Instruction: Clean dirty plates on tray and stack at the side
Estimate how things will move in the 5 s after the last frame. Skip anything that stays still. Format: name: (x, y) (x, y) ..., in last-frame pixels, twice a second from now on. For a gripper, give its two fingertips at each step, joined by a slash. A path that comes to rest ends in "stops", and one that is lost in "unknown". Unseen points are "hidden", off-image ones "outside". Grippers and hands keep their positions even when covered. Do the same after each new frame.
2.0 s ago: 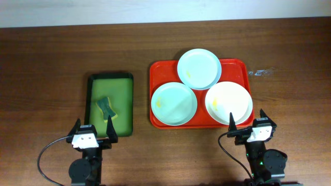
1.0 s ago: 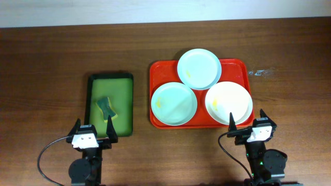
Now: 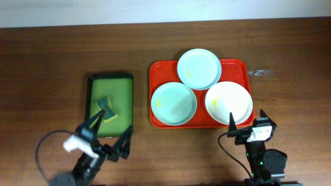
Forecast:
green and yellow sponge: (107, 109) (107, 109) (107, 109) (108, 110) (109, 110) (109, 109) (108, 111) (104, 109) (101, 92) (121, 102) (170, 97)
robot's left gripper: (101, 111)/(127, 121) (96, 113)/(119, 103) (102, 114)/(119, 105) (104, 116)/(118, 109) (100, 110)/(120, 100) (100, 111)/(120, 103) (99, 113)/(121, 104) (103, 107)/(103, 107) (106, 104)/(106, 104) (111, 112)/(111, 112) (180, 96)/(180, 96)

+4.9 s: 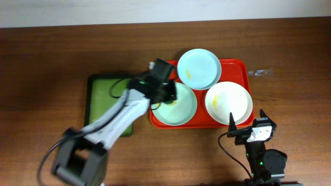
green and yellow sponge: (169, 97) (177, 102) (177, 102) (177, 102) (177, 102) (177, 102) (177, 102) (176, 103) (174, 103) (167, 103) (162, 99)
robot's left gripper: (173, 92)/(173, 92) (161, 95)/(186, 92) (140, 99)/(166, 97) (140, 99)/(166, 96) (139, 100)/(166, 97) (141, 101)/(167, 98) (169, 99)/(178, 99) (176, 103)/(182, 103) (178, 105)/(180, 105) (156, 101)/(156, 101) (168, 102)/(168, 102)
robot's right gripper: (232, 114)/(259, 110) (232, 114)/(259, 110) (215, 134)/(238, 109) (196, 89)/(215, 91) (195, 98)/(200, 98) (193, 102)/(197, 102) stops

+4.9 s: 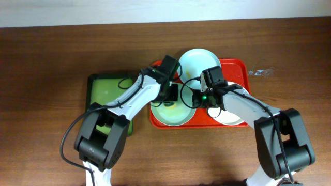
green and yellow sponge: (169, 99) (143, 97) (116, 95) (110, 95) (109, 96) (109, 96) (110, 95) (120, 92) (149, 91) (165, 99) (171, 97)
pale green plate: (173, 104) (182, 92) (191, 81) (221, 79) (257, 80) (272, 81) stops
light blue plate: (199, 69) (200, 68) (200, 68) (200, 68) (200, 68) (198, 68) (194, 69) (176, 83) (173, 96) stops
robot's left gripper: (170, 100)/(170, 100) (155, 98)/(155, 98) (112, 92)/(112, 92) (107, 93)/(107, 93) (108, 93)/(108, 93) (108, 93)/(108, 93) (108, 92)/(108, 92) (114, 93)/(114, 93) (153, 89)/(153, 89) (167, 96)/(167, 96) (156, 99)/(156, 99)
robot's right gripper: (194, 102)/(195, 102) (195, 101)/(195, 101) (209, 71)/(209, 71) (201, 68)/(201, 68) (294, 81)/(294, 81) (241, 55)/(254, 59) (216, 66)/(216, 66) (192, 86)/(194, 86) (193, 95)/(193, 95) stops

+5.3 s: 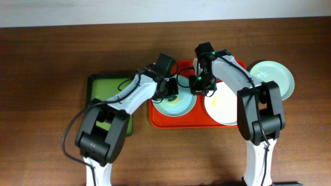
green and yellow sponge: (173, 95) (140, 94) (111, 93) (110, 93) (111, 94) (112, 94) (131, 93) (166, 98) (154, 95) (115, 90) (106, 94)
light blue plate: (174, 96) (181, 83) (197, 72) (267, 73) (282, 75) (276, 78) (272, 80) stops
white plate: (229, 103) (229, 103) (229, 103) (229, 103) (223, 103) (216, 103) (196, 101) (171, 102) (176, 99) (186, 91) (214, 72)
robot's left gripper: (173, 94)/(173, 94) (146, 83)/(146, 83) (108, 90)/(108, 90) (107, 91)/(107, 91) (107, 90)/(107, 90) (107, 90)/(107, 90) (135, 88)/(135, 88) (168, 100)/(168, 100) (169, 100)/(169, 100) (114, 87)/(114, 87) (103, 92)/(103, 92)
robot's right gripper: (195, 94)/(195, 94) (196, 96)/(196, 96) (199, 55)/(199, 55) (293, 70)/(293, 70) (257, 75)/(278, 82) (228, 103)/(246, 100) (212, 99)/(212, 99) (194, 99)/(194, 99) (194, 99)/(194, 99) (209, 87)/(209, 87) (211, 63)/(211, 62)

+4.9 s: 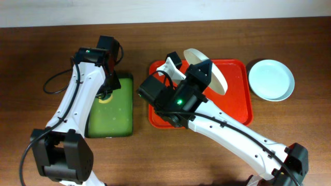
green and yellow sponge: (105, 94) (106, 96) (107, 95) (111, 99) (115, 102) stops
white plate: (206, 71) (267, 78) (275, 80) (273, 80) (272, 79) stops
robot's left gripper: (103, 92)/(103, 92) (104, 94)/(104, 94) (105, 93)/(105, 93) (105, 94)/(105, 94) (106, 96)/(106, 96) (102, 99)/(126, 90) (96, 102)/(122, 93) (97, 102)/(122, 93) (97, 102)/(122, 93) (97, 102)/(122, 93) (98, 117)/(124, 115)
robot's right gripper: (211, 61)/(211, 61) (291, 87)/(291, 87) (291, 83)/(291, 83) (305, 91)/(305, 91) (296, 86)/(296, 86) (260, 64)/(270, 67) (242, 123)/(271, 128) (230, 132)/(256, 123) (232, 110)/(257, 109) (230, 113)/(256, 112) (231, 113)/(257, 112)

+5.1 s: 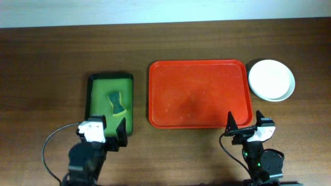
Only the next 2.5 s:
robot's left gripper: (96, 117)/(123, 119) (87, 114)/(114, 115) (84, 118)/(112, 117) stops

